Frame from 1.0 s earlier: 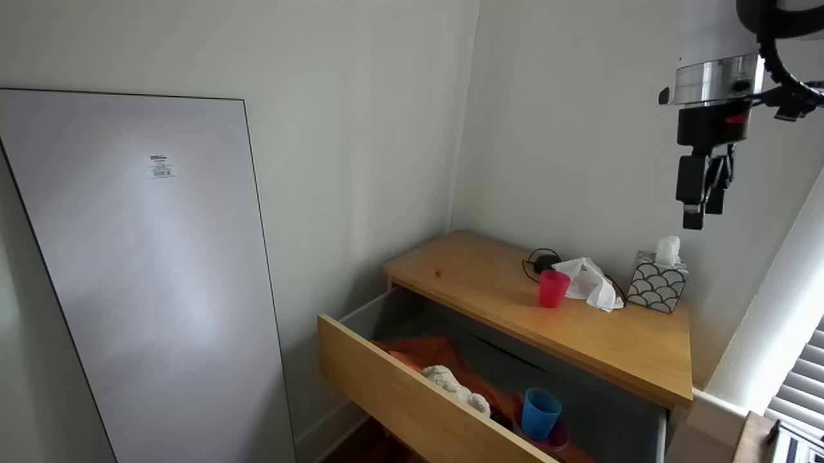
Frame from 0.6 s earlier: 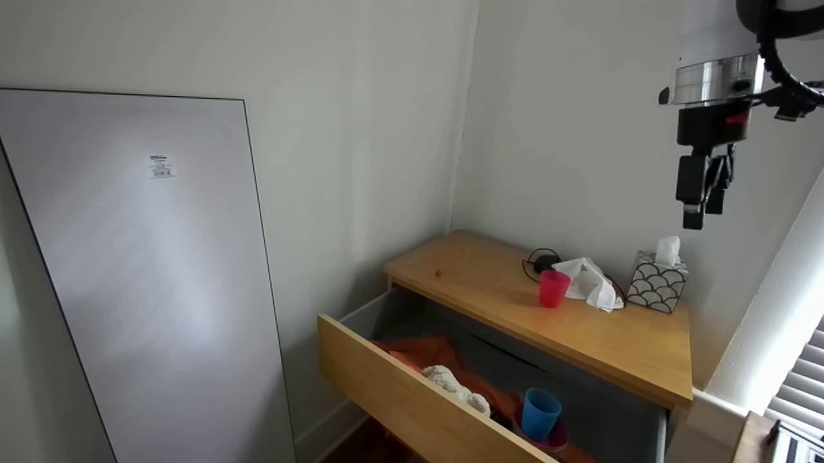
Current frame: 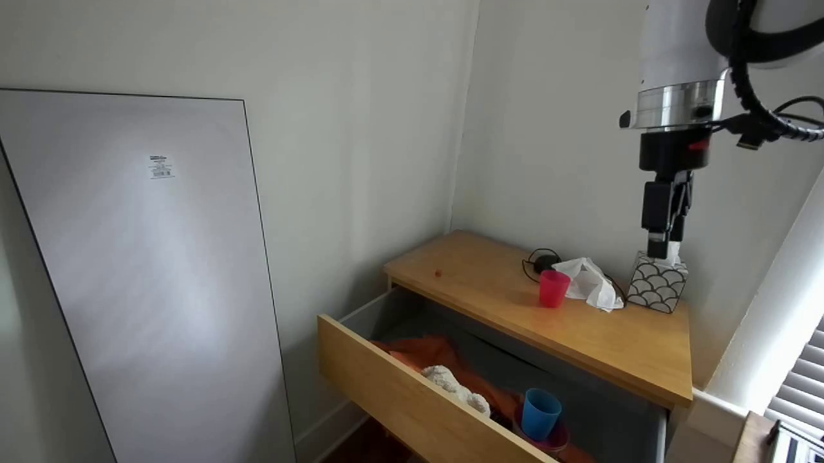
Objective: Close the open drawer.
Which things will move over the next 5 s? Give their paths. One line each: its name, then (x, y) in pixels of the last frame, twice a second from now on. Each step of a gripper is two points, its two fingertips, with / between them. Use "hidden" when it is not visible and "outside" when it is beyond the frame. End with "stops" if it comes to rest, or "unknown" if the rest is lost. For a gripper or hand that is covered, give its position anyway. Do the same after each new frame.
light wooden drawer: (482, 396) (482, 396) (482, 396) (482, 396) (482, 396) (482, 396) (482, 396) (482, 396) (485, 394) (493, 389) (517, 376)
gripper: (675, 238)/(661, 254) (579, 281)/(559, 304) (524, 326)/(495, 349) (488, 363)/(466, 378) (466, 383)/(464, 385) (465, 382)/(464, 382) (469, 410)/(469, 410) (465, 424)/(465, 424) (463, 424)/(463, 424) (471, 411)/(471, 411) (510, 357)/(509, 358)

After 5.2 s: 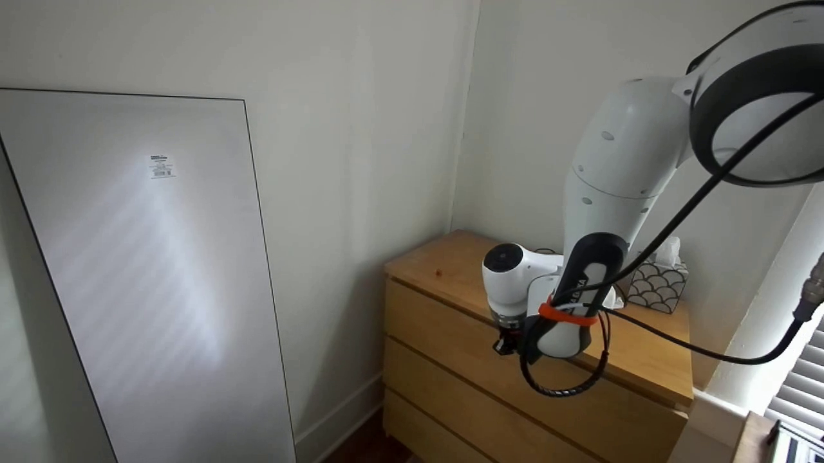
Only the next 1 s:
gripper: (518, 351)/(518, 351) (507, 355)/(507, 356) (510, 332)/(510, 332)

